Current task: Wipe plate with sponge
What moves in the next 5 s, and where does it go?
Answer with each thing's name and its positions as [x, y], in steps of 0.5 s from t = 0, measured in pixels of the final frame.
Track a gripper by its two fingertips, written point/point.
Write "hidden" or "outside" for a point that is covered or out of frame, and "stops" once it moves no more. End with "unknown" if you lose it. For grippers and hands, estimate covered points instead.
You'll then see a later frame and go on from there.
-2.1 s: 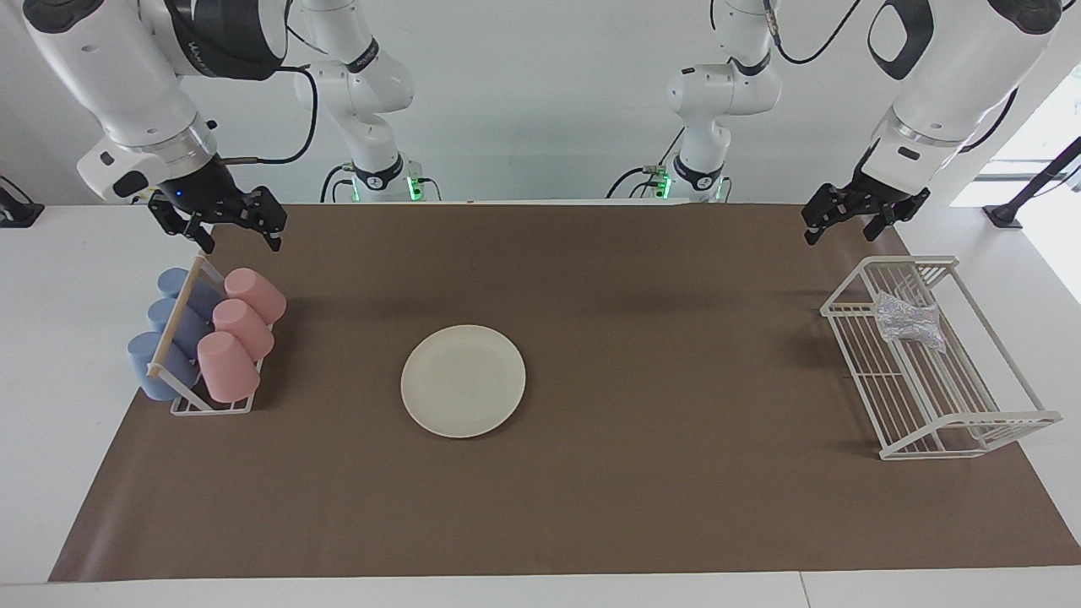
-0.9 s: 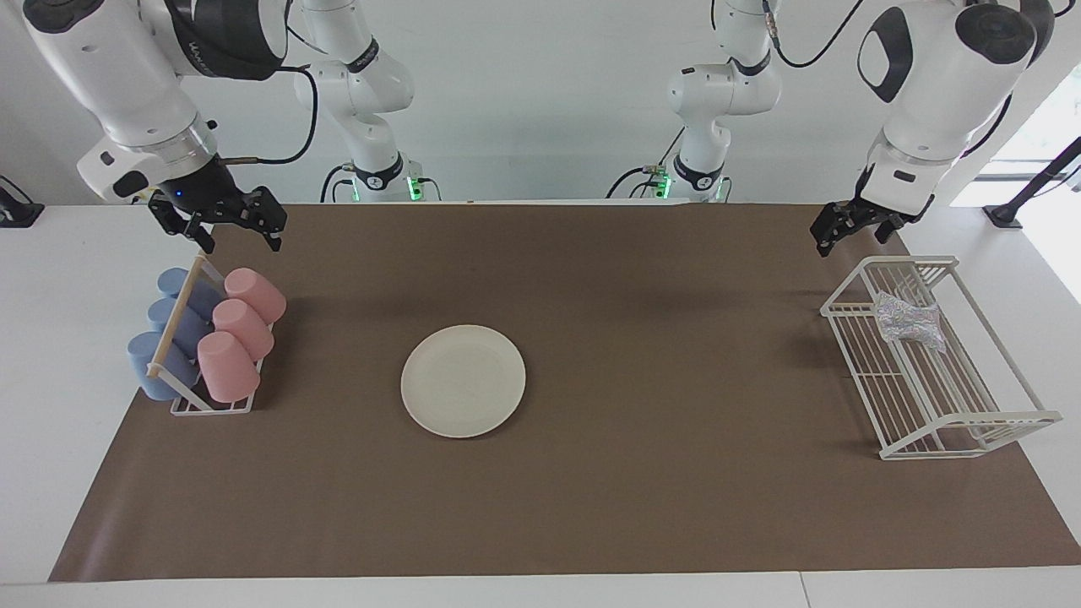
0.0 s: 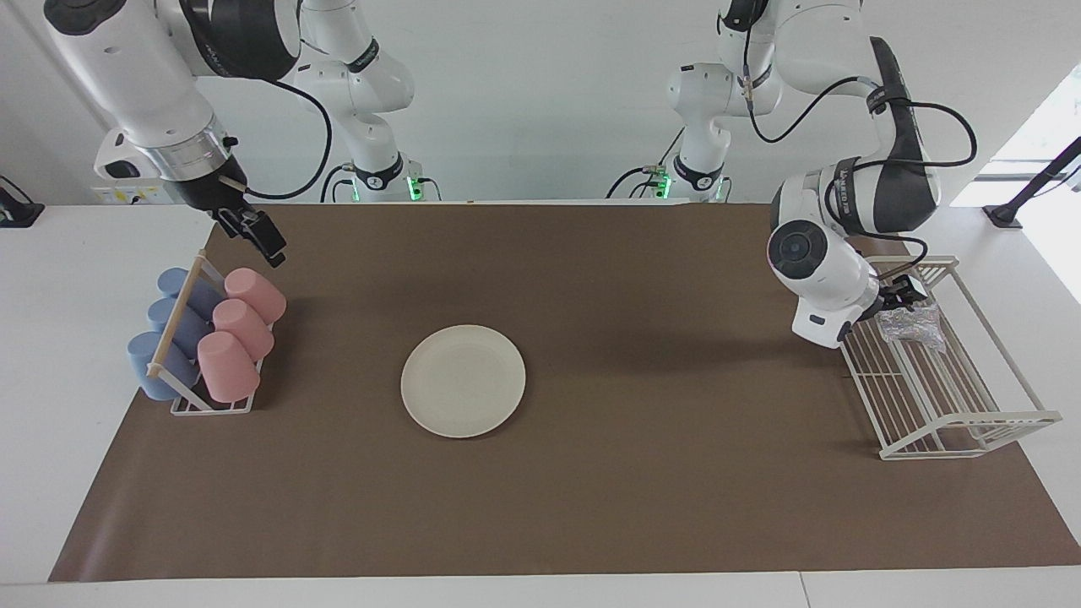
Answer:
silver mesh sponge: [909, 323] [909, 323] [912, 324] [915, 326] [879, 308] [793, 281] [711, 258] [659, 243] [593, 226] [587, 223] [583, 221]
robot's left gripper: [853, 326]/[909, 306] [862, 332]/[916, 313] [888, 325]/[902, 320] [900, 323]/[902, 322] [872, 294]/[875, 293] [801, 266]/[803, 266] [735, 247]/[735, 248] [677, 234]/[677, 234] [616, 218]/[616, 219] [609, 214]/[609, 215] [609, 213]/[609, 214]
robot's right gripper: [238, 235]/[278, 264] [269, 228]/[287, 268] [307, 219]/[310, 265] [311, 218]/[311, 264] [312, 217]/[312, 263] [321, 215]/[322, 260] [392, 204]/[397, 249] [452, 214]/[462, 258] [528, 216]/[538, 260] [573, 215]/[585, 256] [579, 199]/[592, 236]

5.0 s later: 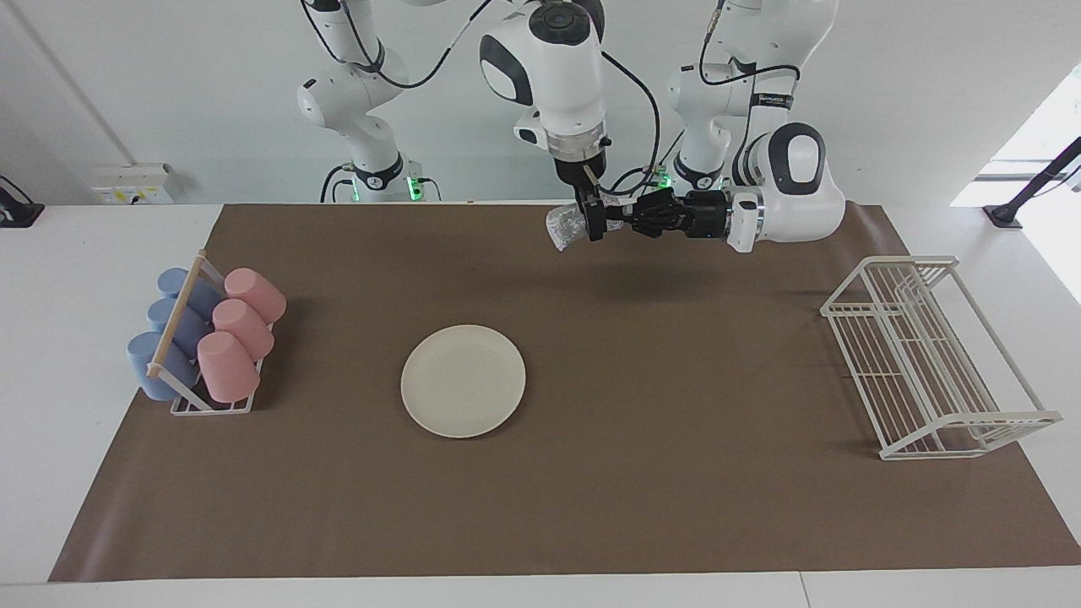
silver mesh sponge: [583, 221] [583, 221] [584, 221] [584, 219] [582, 221] [539, 296] [495, 363] [474, 375] [451, 381] [488, 366] [436, 384]
robot's left gripper: [609, 213]/[609, 214] [610, 214]/[610, 215] [610, 213]/[610, 214] [609, 211]/[608, 212] [612, 206]/[610, 218] [635, 208]/[640, 234] [683, 244]/[705, 263] [708, 263]/[742, 276] [720, 274]/[757, 283] stops
robot's right gripper: [581, 201]/[594, 238] [564, 190]/[575, 227] [573, 202]/[584, 236] [580, 219]/[582, 226] [575, 226]/[577, 230] [517, 328]/[518, 332] [491, 368]/[492, 372] [455, 380]/[456, 383] [449, 381]/[451, 384] [486, 368]/[488, 371] [430, 388]/[432, 391]

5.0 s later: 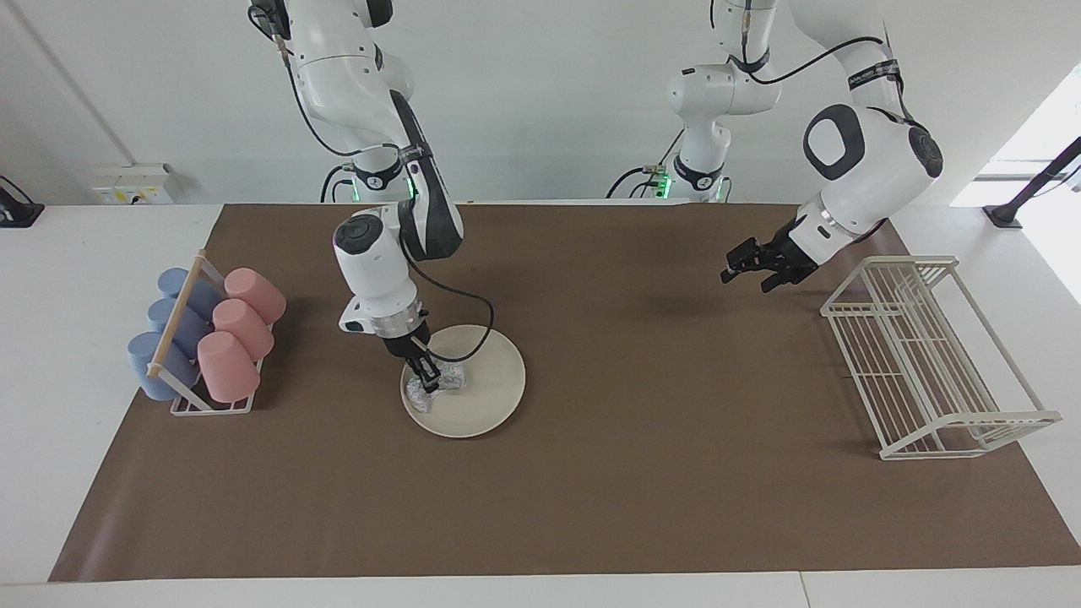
silver mesh sponge: [434, 385] [493, 361] [497, 355] [502, 315] [490, 251] [513, 219] [533, 221] [525, 228] stops
robot's left gripper: [725, 280]/[762, 288] [728, 280]/[765, 289] [734, 285]/[773, 293] [718, 285]/[753, 291] [675, 268]/[696, 279] [659, 235]/[669, 255] [620, 203]/[628, 233] [566, 192]/[578, 225] [545, 191]/[558, 224] [538, 204]/[543, 216] [539, 209]/[540, 210]
robot's right gripper: [430, 388]/[432, 391] [488, 364]/[490, 367] [491, 360]/[493, 363] [488, 300]/[490, 303] [489, 237]/[491, 241] [506, 223]/[508, 227] [524, 228]/[526, 232] stops

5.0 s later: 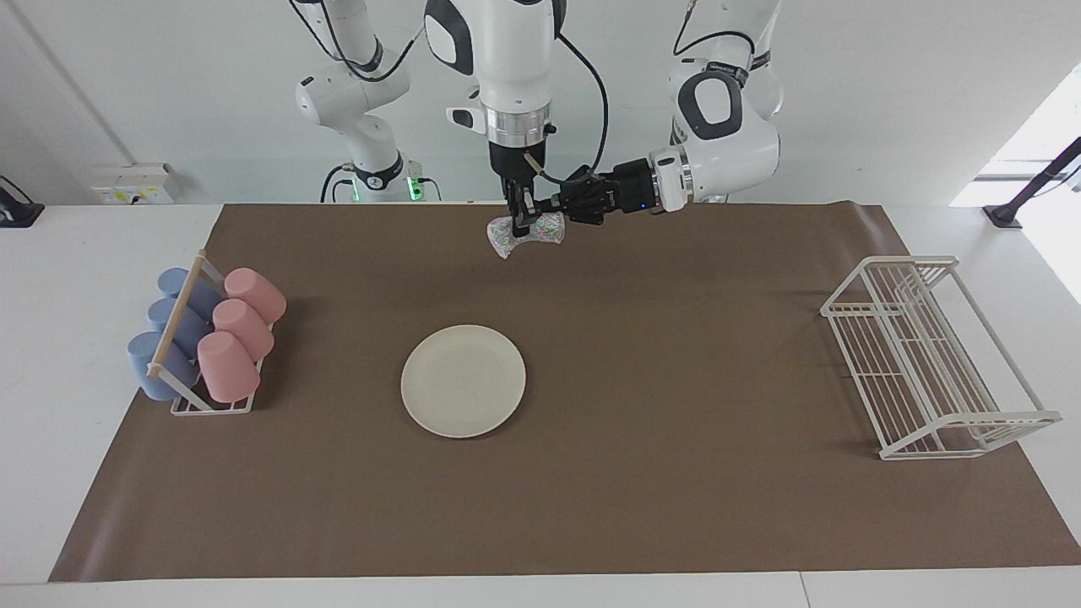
silver mesh sponge: [525, 230] [522, 230] [544, 249] [594, 277] [648, 290] [706, 297] [783, 284] [874, 275] [913, 293] [904, 315] [904, 320]
robot's left gripper: [539, 208]/[540, 210] [537, 207]/[538, 209] [550, 220]/[551, 222] [599, 250]/[600, 251] [659, 265]/[661, 266] [713, 269]/[715, 269] [786, 255]/[789, 254] [858, 246]/[862, 244] [899, 276]/[902, 274] [889, 297]/[892, 295] [884, 303]/[893, 298]
robot's right gripper: [519, 232]/[521, 236] [488, 222]/[498, 239] [377, 220]/[417, 251] [257, 243]/[316, 254] [225, 247]/[287, 249] [231, 245]/[294, 244] [235, 244]/[297, 243] [221, 234]/[284, 235] [210, 235]/[272, 236] stops

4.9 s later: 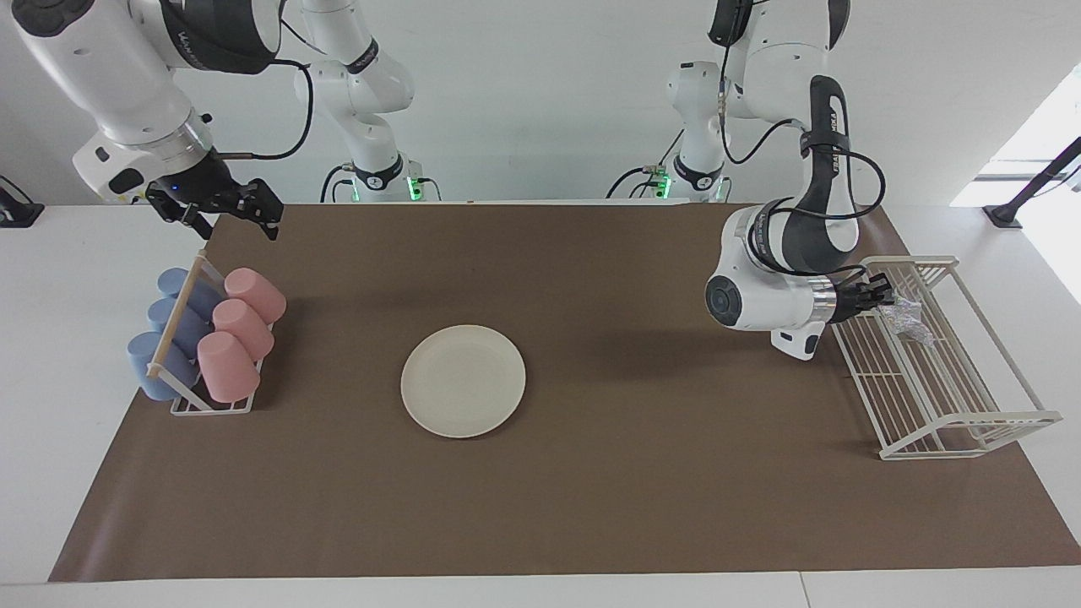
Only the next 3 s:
robot's left gripper: [886, 301]/[891, 298] [868, 312]/[909, 290] [862, 314]/[911, 288] [855, 287]/[912, 255] [874, 242]/[924, 227] [847, 242]/[897, 231] [815, 217]/[868, 211]

